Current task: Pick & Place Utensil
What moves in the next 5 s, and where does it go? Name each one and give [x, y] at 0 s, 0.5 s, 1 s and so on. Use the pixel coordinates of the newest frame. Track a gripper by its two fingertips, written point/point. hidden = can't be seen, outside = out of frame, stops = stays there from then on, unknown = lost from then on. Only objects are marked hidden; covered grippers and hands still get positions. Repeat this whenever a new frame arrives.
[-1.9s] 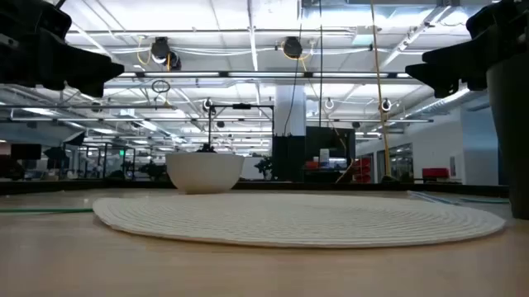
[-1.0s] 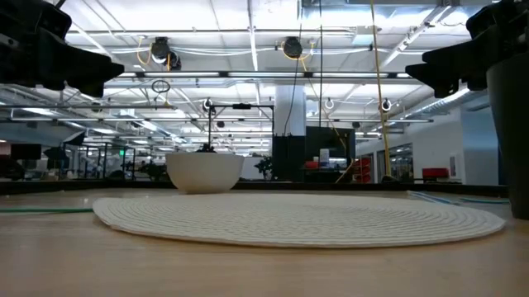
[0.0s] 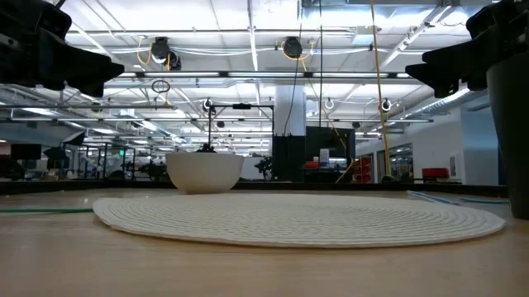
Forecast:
robot's left gripper: [122, 69]/[110, 62] [122, 69]/[110, 62] [122, 69]/[110, 62] [122, 69]/[110, 62] [123, 61]/[110, 54] [123, 46]/[111, 35] [123, 45]/[111, 33] [134, 59]/[129, 52] [134, 61]/[131, 54] [132, 51]/[125, 42] [121, 2]/outside
robot's right gripper: [422, 90]/[407, 98] [422, 90]/[407, 98] [422, 90]/[407, 98] [422, 90]/[407, 98] [422, 88]/[407, 96] [422, 86]/[407, 97] [422, 86]/[407, 97] [421, 78]/[407, 91] [424, 71]/[408, 87] [425, 59]/[408, 76] [417, 32]/[401, 50]

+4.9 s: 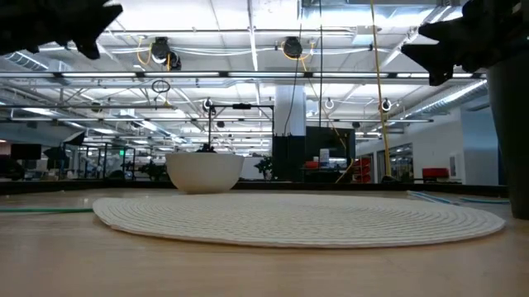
robot's left gripper: [121, 5]/outside [148, 17]/[140, 7] [160, 44]/[158, 36] [170, 71]/[168, 62] [183, 101]/[189, 97] [186, 133]/[193, 130] [187, 153]/[193, 150] [189, 157]/[195, 154] [187, 158]/[193, 155] [183, 161]/[188, 159] [182, 161]/[188, 159]
robot's right gripper: [419, 38]/[403, 55] [397, 22]/[384, 40] [367, 36]/[361, 49] [355, 49]/[351, 60] [354, 44]/[350, 57] [359, 40]/[351, 54] stops

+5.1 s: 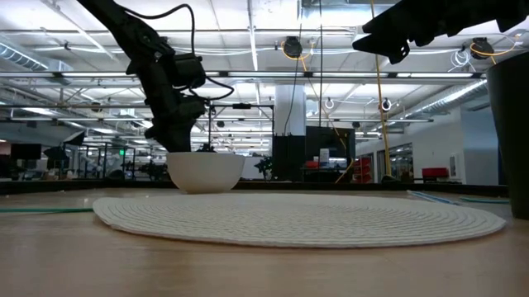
white bowl: [206, 172] [206, 172] [206, 172] [206, 172] [200, 172] [198, 172] [198, 172] [198, 172] [200, 167] [211, 143] [217, 120]
robot's left gripper: [183, 161]/[188, 159] [184, 161]/[189, 158] [182, 167]/[188, 165] [183, 167]/[186, 166] [185, 166]/[185, 166] [185, 166]/[186, 166] [186, 166]/[186, 166] [186, 166]/[186, 166] [186, 164]/[186, 164] [199, 141]/[199, 141] [211, 121]/[211, 121]

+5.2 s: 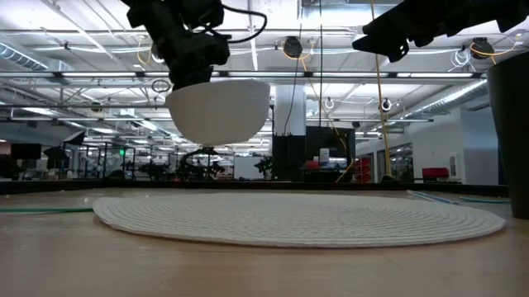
white bowl: [218, 111] [231, 84] [238, 128] [232, 142] [231, 149] [233, 157] [235, 163] stops
robot's left gripper: [215, 115]/[215, 115] [234, 106]/[234, 106] [236, 143]/[236, 143] [229, 148]/[229, 148] [231, 157]/[231, 157] [229, 163]/[229, 162] [231, 164]/[233, 157] [215, 110]/[217, 100] [130, 105]/[133, 96] [92, 132]/[96, 122] [67, 168]/[76, 156]
robot's right gripper: [359, 42]/[351, 55] [359, 41]/[351, 54] [358, 38]/[350, 52] [359, 40]/[351, 54] [361, 49]/[352, 61] [361, 49]/[352, 61] [361, 49]/[352, 61] [361, 51]/[353, 63] [363, 57]/[355, 68] [365, 61]/[356, 71] [368, 67]/[357, 75]

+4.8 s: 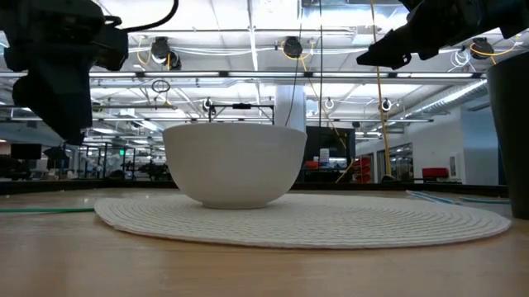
gold spoon with green handle: [30, 210] [30, 210] [30, 210] [30, 210] [30, 209] [30, 208] [22, 204] [22, 204] [24, 204] [28, 190] [39, 163]
robot's left gripper: [79, 143]/[88, 129] [27, 206]/[32, 203] [12, 210]/[14, 205] outside outside outside outside outside outside outside [31, 168]/[31, 168]

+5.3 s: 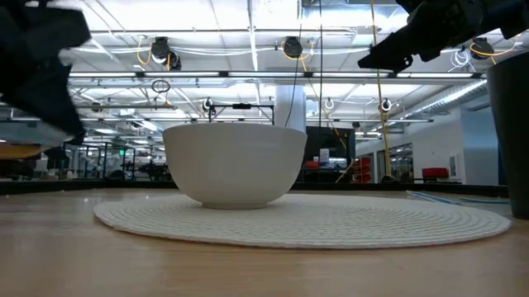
gold spoon with green handle: [48, 145] [134, 59] [226, 54] [233, 55] [241, 64] [252, 99] [244, 122] [240, 130] [238, 134] hidden hidden
robot's left gripper: [79, 134]/[79, 134] [150, 47]/[150, 47] [239, 39]/[239, 39] [264, 34]/[264, 34] [252, 56]/[252, 56] [252, 92]/[252, 92] [243, 113]/[243, 113] [238, 128]/[240, 126] [236, 131]/[238, 129] [234, 132]/[241, 125] [238, 117]/[245, 111]

